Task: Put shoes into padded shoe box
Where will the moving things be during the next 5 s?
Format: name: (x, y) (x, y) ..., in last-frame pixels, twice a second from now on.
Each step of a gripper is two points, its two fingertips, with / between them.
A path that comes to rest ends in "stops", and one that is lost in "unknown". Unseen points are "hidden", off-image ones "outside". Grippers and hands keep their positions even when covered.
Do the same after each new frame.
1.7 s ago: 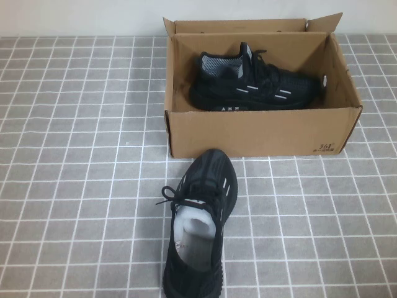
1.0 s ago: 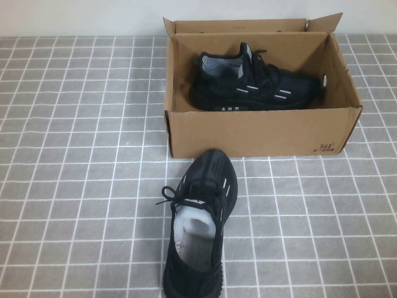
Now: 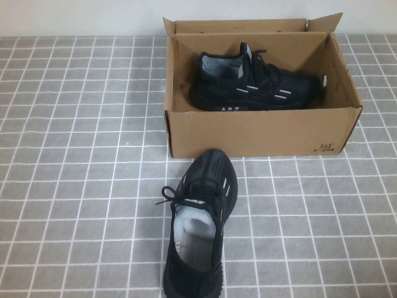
black sneaker with white stuffing: (198, 226) (198, 226) (198, 226) (198, 226) (198, 226) (198, 226) (198, 226) (198, 226) (198, 226) (209, 235) (240, 153)
robot's left gripper: outside outside outside outside (96, 147)/(96, 147) (192, 191)/(192, 191) (201, 185)/(207, 222) (206, 186)/(213, 219) (201, 193)/(201, 194) (213, 193)/(214, 193) (246, 94)/(247, 94)

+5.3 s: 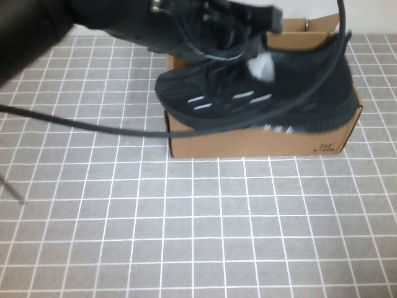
black sneaker with white stuffing: (261, 90) (270, 64) (270, 67) (270, 73) (271, 72) (264, 80) (269, 84) (277, 80) (272, 77) (270, 84) (268, 91)
robot's left gripper: (268, 39)/(269, 39) (291, 19)/(291, 19) (282, 28)/(282, 28) (288, 29)/(288, 29) (285, 26)/(285, 26) (281, 37)/(281, 37) (292, 41)/(293, 41) (301, 36)/(301, 36) (277, 33)/(277, 33) (280, 37)/(281, 37) (272, 49)/(287, 48)

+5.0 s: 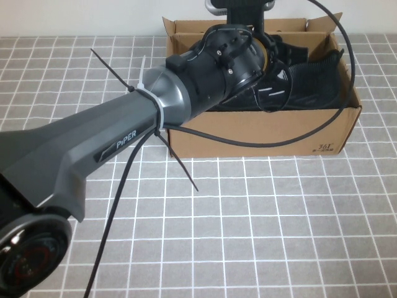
black sneaker with white stuffing: (268, 91) (264, 98) (262, 103) stops
robot's left gripper: (272, 49)/(287, 48) (242, 24)/(269, 28) (219, 51)/(220, 52) (194, 62)/(194, 62) (146, 78)/(147, 79) (91, 201)/(91, 201) (62, 240)/(62, 241) (48, 197)/(48, 198) (9, 234)/(9, 234) (12, 280)/(13, 280) (12, 280)/(12, 280)

